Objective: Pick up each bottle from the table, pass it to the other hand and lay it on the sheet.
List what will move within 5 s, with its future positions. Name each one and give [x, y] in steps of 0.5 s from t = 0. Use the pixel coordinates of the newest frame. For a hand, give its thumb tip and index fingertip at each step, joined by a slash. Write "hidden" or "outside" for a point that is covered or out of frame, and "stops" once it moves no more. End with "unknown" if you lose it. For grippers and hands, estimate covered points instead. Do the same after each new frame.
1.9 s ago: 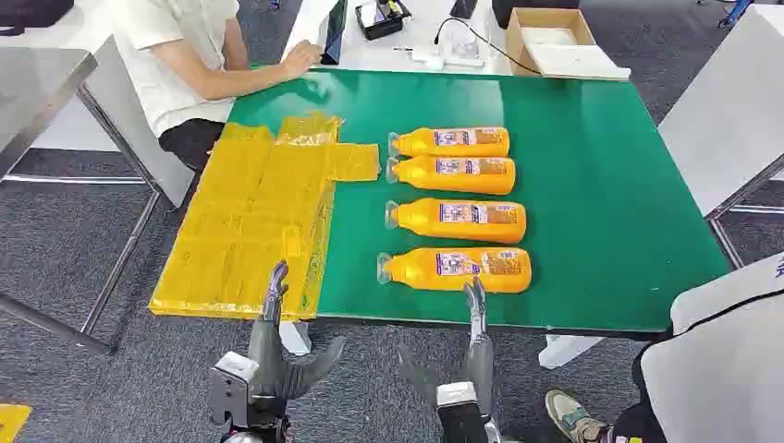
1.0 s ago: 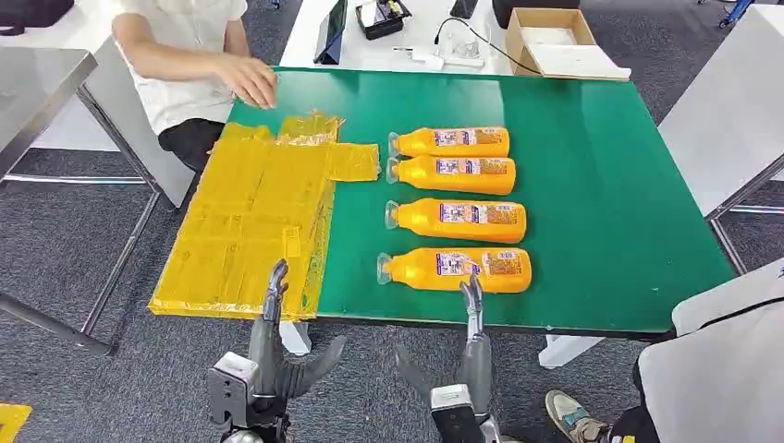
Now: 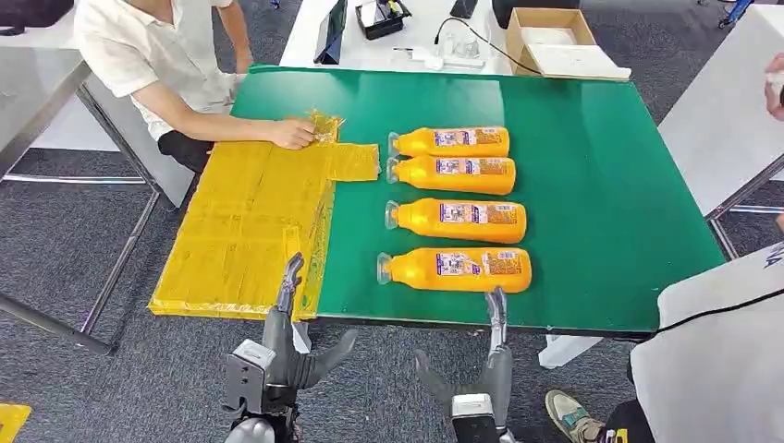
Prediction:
left robot hand: [356, 330]/[300, 253] [363, 330]/[311, 252] [382, 328]/[334, 245] [393, 327]/[348, 242] [394, 327]/[352, 246] [393, 327]/[347, 248] [392, 327]/[343, 250] [391, 328]/[337, 254] [383, 333]/[334, 255] [379, 333]/[332, 254] [375, 331]/[327, 251]
right robot hand: [419, 351]/[488, 292] [450, 335]/[502, 276] [466, 317]/[514, 250] [446, 301]/[486, 235] [439, 301]/[472, 236] [439, 302]/[470, 236] [439, 302]/[468, 236] [444, 300]/[473, 234] [452, 300]/[480, 235] [463, 298]/[486, 244] [468, 299]/[489, 247]
seated person's right-side hand: [241, 73]/[249, 71] [199, 45]/[195, 54] [243, 6]/[239, 0] outside outside outside [262, 2]/[267, 0] [262, 3]/[268, 0] [262, 4]/[268, 0] [258, 8]/[262, 1] [250, 11]/[255, 2]
human hand with red bracelet: [778, 98]/[767, 69] [734, 93]/[705, 72] [698, 106]/[659, 89] [693, 126]/[657, 108] [719, 120]/[686, 94] [723, 116]/[693, 91] [726, 113]/[700, 87] [736, 102]/[715, 77] [709, 120]/[701, 92] [703, 144]/[693, 119] [738, 132]/[709, 125]

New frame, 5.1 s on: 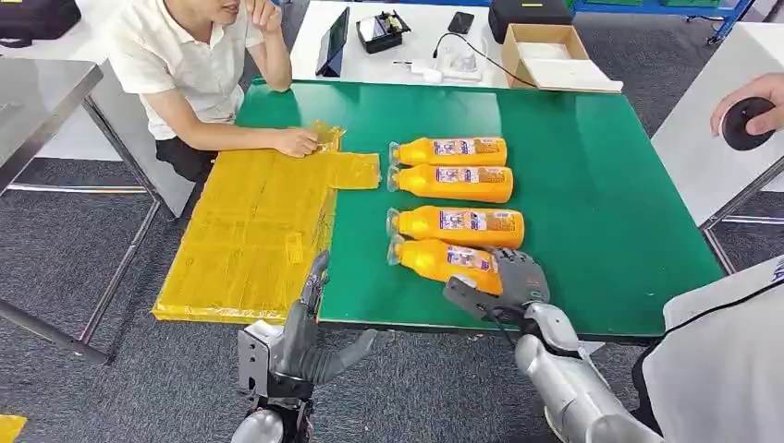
orange detergent bottle: [463, 267] [438, 275] [418, 281] [383, 295] [370, 294] [342, 301] [332, 305] [325, 305] [313, 298] [297, 281] [273, 252]
left robot hand: [374, 330]/[326, 251] [357, 329]/[309, 260] [347, 327]/[304, 263] [355, 324]/[311, 256] [347, 306]/[304, 244] [361, 318]/[322, 258] [360, 319]/[333, 267] [350, 314]/[332, 267] [337, 303]/[317, 266] [322, 281]/[296, 252] [292, 272]/[280, 224]
right robot hand: [469, 300]/[489, 247] [460, 311]/[467, 261] [442, 324]/[450, 274] [412, 333]/[416, 283] [404, 335]/[407, 284] [381, 341]/[381, 283] [367, 347]/[369, 287] [352, 351]/[363, 283] [343, 356]/[355, 278] [340, 362]/[349, 286] [350, 362]/[349, 294]
seated person's left-side hand: [314, 133]/[321, 146] [304, 133]/[311, 143] [303, 119]/[307, 127] [305, 87]/[315, 97] [304, 84]/[314, 94] stops
seated person's right-side hand: [249, 11]/[254, 2] [203, 65]/[206, 81] [203, 113]/[208, 122] [198, 106]/[205, 117] [185, 124]/[186, 136] outside outside outside outside outside outside
human hand with red bracelet: [747, 127]/[713, 125] [764, 115]/[735, 111] [782, 130]/[779, 113] outside outside outside outside outside outside [698, 163]/[621, 165] [633, 134]/[586, 138]

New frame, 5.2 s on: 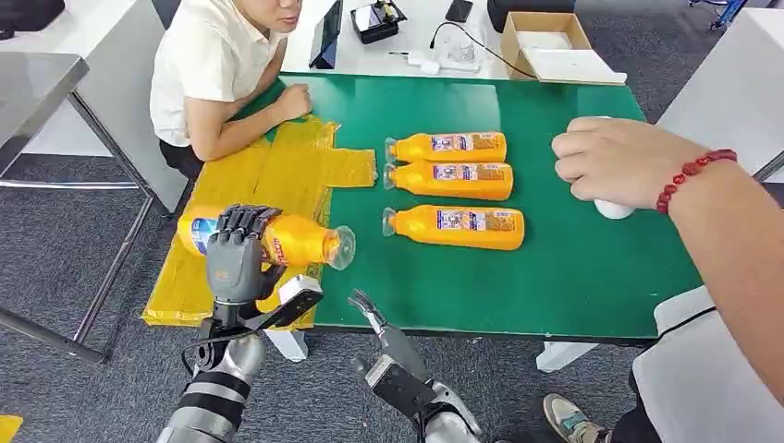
orange detergent bottle: [262, 239] [299, 255] [304, 256] [304, 256] [304, 256] [304, 256] [303, 236] [301, 185] [298, 135] [298, 125] [298, 125]
orange detergent bottle: [456, 226] [456, 226] [456, 226] [456, 226] [462, 246] [468, 266] [471, 276] [470, 273] [469, 269] [471, 262] [465, 255]
left robot hand: [279, 269]/[274, 210] [321, 280]/[316, 233] [331, 279]/[331, 221] [342, 280]/[344, 213] [319, 279]/[300, 216] [297, 278]/[256, 219] [288, 277]/[236, 219] [302, 276]/[252, 217] [316, 276]/[269, 215] [324, 276]/[279, 215] [328, 279]/[286, 217]
right robot hand: [355, 361]/[349, 297] [320, 384]/[331, 299] [312, 393]/[325, 301] [311, 384]/[330, 301] [378, 363]/[396, 286] [444, 341]/[462, 270] [484, 323]/[503, 256] [484, 311]/[506, 244] [484, 300]/[508, 232] [489, 292]/[508, 236] [490, 291]/[503, 243]
seated person's left-side hand: [299, 86]/[309, 95] [299, 86]/[309, 95] [303, 87]/[312, 97] [307, 83]/[317, 89] [352, 153]/[354, 167] [396, 223]/[390, 244] [410, 246]/[402, 268] [379, 196]/[377, 213] [348, 146]/[352, 158] [345, 150]/[349, 160] [346, 160]/[351, 170]
human hand with red bracelet: [600, 120]/[568, 125] [593, 137]/[562, 149] [606, 137]/[576, 149] [762, 76]/[665, 95] [754, 70]/[677, 75] [747, 64]/[690, 55] [730, 66]/[688, 49] [698, 81]/[665, 66] [667, 96]/[643, 82] [660, 108]/[638, 96] [703, 88]/[668, 85]

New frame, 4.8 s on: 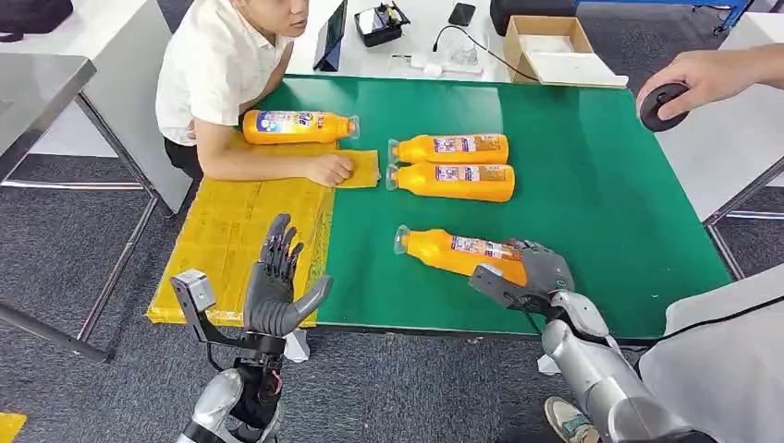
orange detergent bottle: [472, 257] [454, 252] [414, 248] [382, 250] [327, 272] [308, 274] [299, 268] [293, 258] [292, 253] [290, 247] [295, 246]
left robot hand: [328, 277]/[284, 215] [328, 281]/[288, 220] [326, 297]/[289, 240] [335, 301]/[306, 245] [347, 295]/[322, 240] [343, 292]/[324, 242] [336, 288]/[313, 245] [327, 279]/[300, 239] [316, 275]/[298, 231] [305, 271]/[295, 224] [313, 268]/[306, 217]
right robot hand: [492, 289]/[507, 241] [485, 294]/[496, 246] [439, 294]/[456, 244] [410, 300]/[425, 244] [358, 320]/[372, 259] [338, 325]/[353, 264] [328, 340]/[350, 262] [332, 351]/[353, 270] [351, 347]/[362, 268] [370, 344]/[372, 266] [381, 339]/[378, 265]
human hand with red bracelet: [660, 115]/[637, 104] [767, 47]/[714, 58] [782, 113]/[772, 94] outside outside outside outside [764, 180]/[721, 215] [732, 152]/[680, 183] [700, 124]/[638, 151] [722, 94]/[657, 122]

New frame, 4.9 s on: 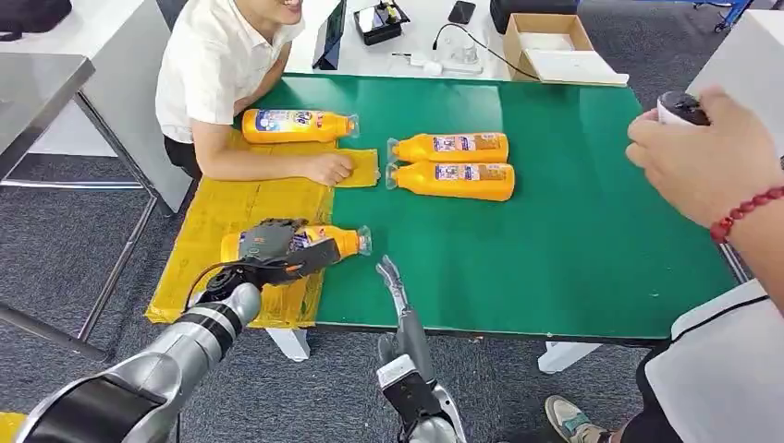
orange detergent bottle: [294, 246] [299, 247] [299, 247] [299, 247] [298, 226] [295, 189] [294, 164] [294, 155] stops
orange detergent bottle: [452, 180] [452, 180] [452, 180] [467, 234] [473, 257] [472, 259] [471, 260] [470, 258] [473, 250] [474, 244] [470, 237]
left robot hand: [306, 270]/[305, 220] [339, 261]/[310, 203] [278, 253]/[249, 202] [298, 286]/[256, 214] [315, 298]/[270, 223] [329, 296]/[289, 230] [340, 295]/[302, 234] [343, 295]/[306, 234] [345, 297]/[310, 237] [348, 300]/[314, 239] [346, 302]/[316, 241]
right robot hand: [381, 339]/[377, 264] [383, 341]/[382, 269] [364, 360]/[404, 278] [442, 334]/[474, 264] [475, 316]/[507, 250] [478, 303]/[514, 237] [482, 293]/[515, 228] [488, 284]/[508, 225] [492, 281]/[513, 229] [494, 280]/[510, 236] [488, 278]/[508, 237]
seated person's left-side hand: [347, 158]/[353, 168] [347, 158]/[353, 168] [396, 146]/[401, 163] [421, 217]/[414, 235] [408, 226]/[395, 242] [370, 192]/[354, 206] [339, 187]/[329, 199] [321, 226]/[327, 236] [330, 198]/[333, 209] [330, 198]/[333, 209] [316, 209]/[324, 214]
human hand with red bracelet: [708, 95]/[633, 125] [780, 86]/[753, 113] outside [733, 73]/[692, 53] [713, 80]/[675, 57] [680, 90]/[646, 65] [652, 107]/[623, 82] [630, 133]/[609, 114] [624, 138]/[606, 115] [621, 142]/[604, 121] [732, 76]/[686, 85]

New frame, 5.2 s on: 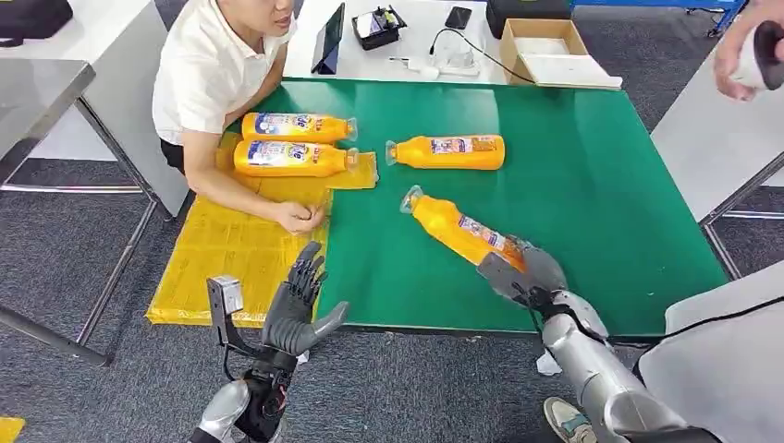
orange detergent bottle: [468, 235] [405, 234] [343, 250] [320, 268] [320, 270] [321, 271] [303, 272] [268, 261] [265, 255] [277, 254] [289, 253]
left robot hand: [345, 303]/[317, 242] [338, 302]/[310, 249] [339, 298]/[312, 247] [340, 291]/[309, 247] [341, 291]/[310, 249] [342, 291]/[312, 250] [325, 289]/[290, 249] [292, 280]/[263, 231] [290, 278]/[273, 220] [301, 279]/[295, 216] [312, 280]/[317, 213]
right robot hand: [486, 277]/[507, 237] [426, 289]/[444, 238] [374, 309]/[386, 249] [350, 327]/[363, 266] [348, 331]/[359, 265] [345, 334]/[356, 264] [350, 348]/[371, 264] [386, 347]/[424, 271] [405, 342]/[440, 273] [405, 342]/[428, 274] [405, 341]/[416, 275]
seated person's left-side hand: [310, 213]/[321, 215] [328, 196]/[334, 205] [320, 186]/[335, 189] [312, 192]/[329, 189] [317, 189]/[330, 189] [323, 186]/[331, 190] [325, 176]/[330, 181] [266, 173]/[272, 180] [227, 170]/[236, 176] stops
human hand with red bracelet: [777, 49]/[719, 71] [782, 119]/[777, 108] [782, 150]/[770, 172] [782, 162]/[768, 184] outside outside outside [723, 120]/[684, 126] [733, 111]/[688, 118] [751, 96]/[696, 104] [769, 81]/[703, 91]

